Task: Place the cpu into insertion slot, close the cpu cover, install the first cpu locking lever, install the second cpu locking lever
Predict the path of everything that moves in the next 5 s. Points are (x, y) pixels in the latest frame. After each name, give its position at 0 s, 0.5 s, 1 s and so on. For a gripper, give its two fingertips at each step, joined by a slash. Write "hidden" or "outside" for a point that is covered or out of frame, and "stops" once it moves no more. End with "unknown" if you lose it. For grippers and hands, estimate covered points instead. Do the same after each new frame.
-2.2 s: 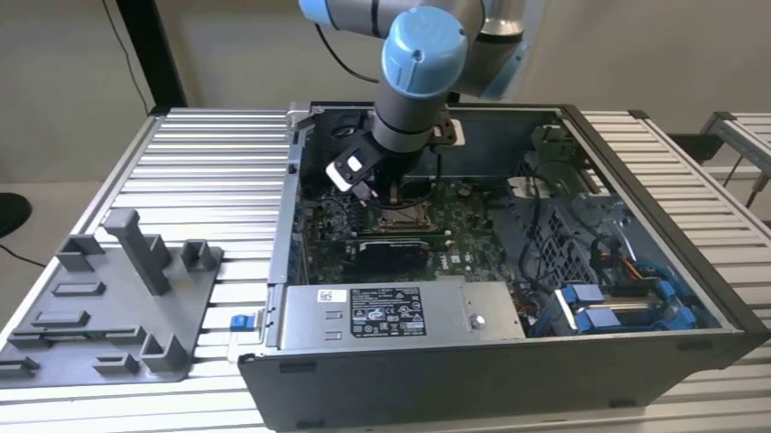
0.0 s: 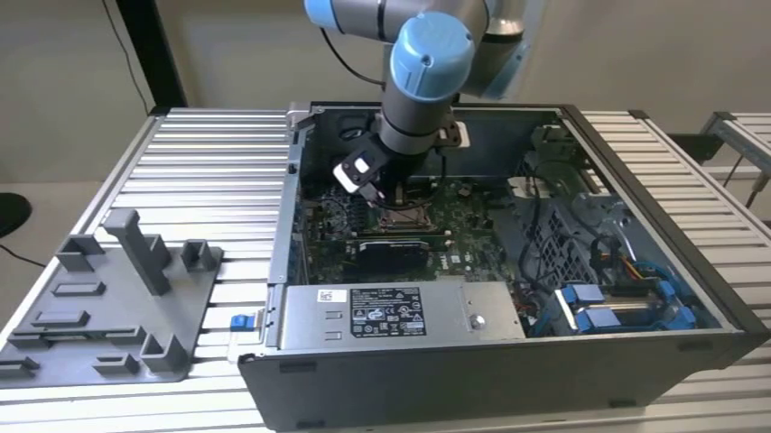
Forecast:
gripper: (383, 199)/(383, 199) (384, 200)/(384, 200) (385, 201)/(385, 201) (387, 201)/(387, 201) (390, 201)/(390, 201) (392, 200)/(392, 200) (394, 200)/(394, 200) (395, 199)/(395, 199) (395, 193)/(395, 193) (396, 182)/(396, 182) (395, 176)/(395, 176)

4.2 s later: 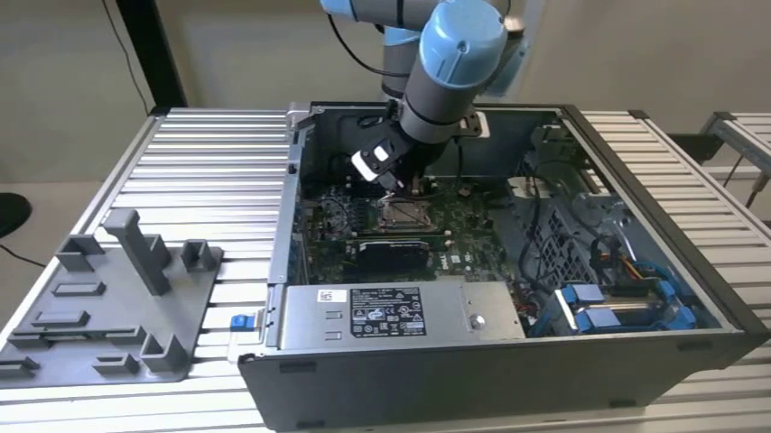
gripper: (395, 189)/(395, 189) (396, 179)/(396, 179) (393, 176)/(393, 176) (385, 177)/(385, 177) (382, 180)/(382, 180) (379, 182)/(379, 182) (379, 185)/(379, 185) (379, 187)/(379, 187) stops

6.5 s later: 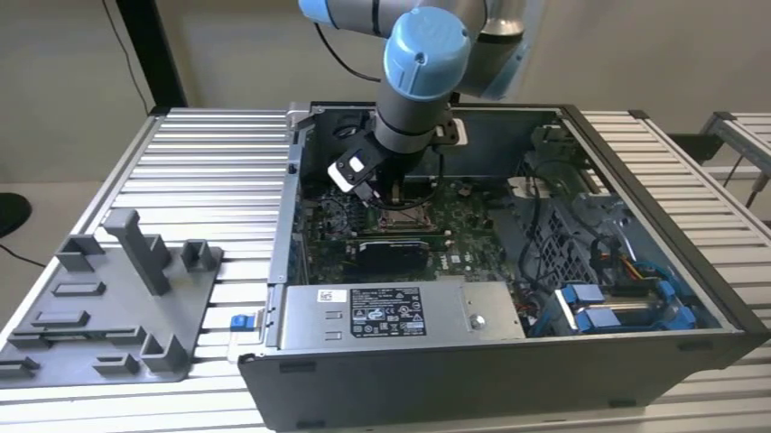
gripper: (380, 196)/(380, 196) (380, 197)/(380, 197) (381, 198)/(381, 198) (385, 198)/(385, 198) (388, 199)/(388, 199) (390, 199)/(390, 199) (391, 200)/(391, 200) (392, 200)/(392, 200) stops

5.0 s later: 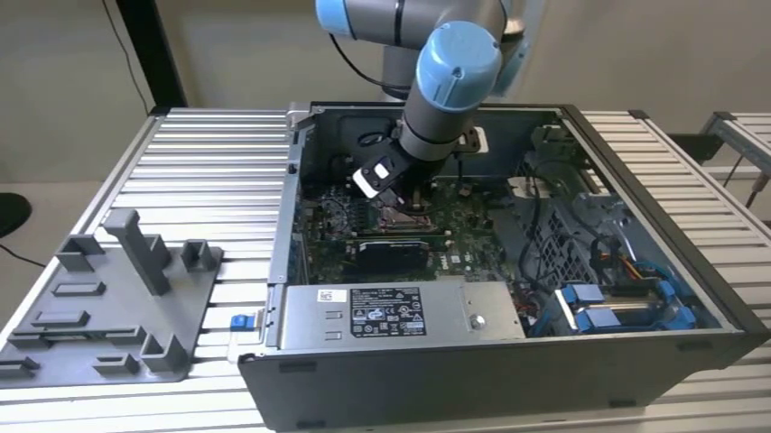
gripper: (397, 201)/(397, 201) (398, 201)/(398, 201) (398, 201)/(398, 201) (399, 202)/(399, 202) (399, 198)/(399, 198) (399, 191)/(399, 191) (400, 183)/(400, 183) (394, 184)/(394, 184) (382, 185)/(382, 185) stops

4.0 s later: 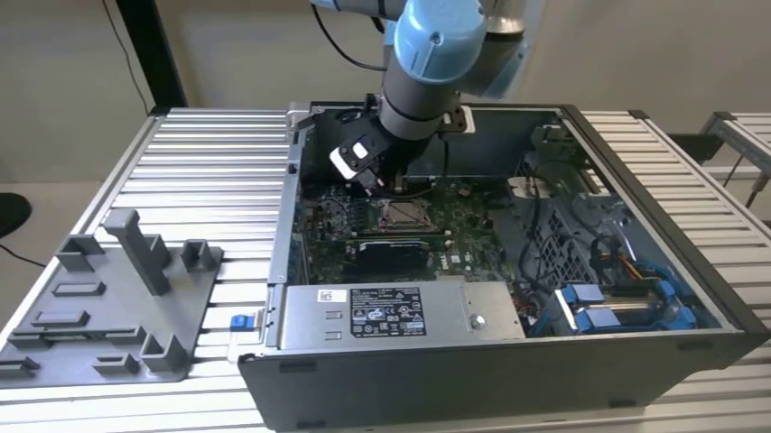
gripper: (382, 185)/(382, 185) (381, 187)/(381, 187) (380, 190)/(380, 190) (380, 192)/(380, 192) (380, 192)/(380, 192) (380, 194)/(380, 194) (384, 194)/(384, 194) (387, 195)/(387, 195) (389, 196)/(389, 196) stops

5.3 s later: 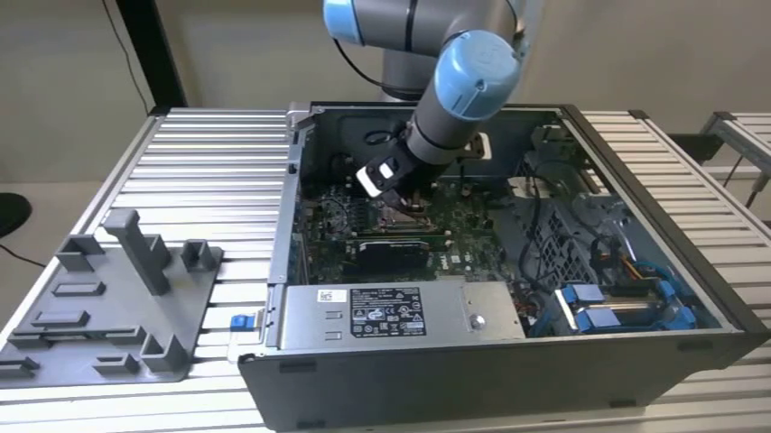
gripper: (394, 199)/(394, 199) (395, 200)/(395, 200) (396, 198)/(396, 198) (396, 197)/(396, 197) (397, 188)/(397, 188) (398, 178)/(398, 178) (388, 178)/(388, 178) (382, 182)/(382, 182) (380, 187)/(380, 187) (379, 191)/(379, 191) (382, 195)/(382, 195)

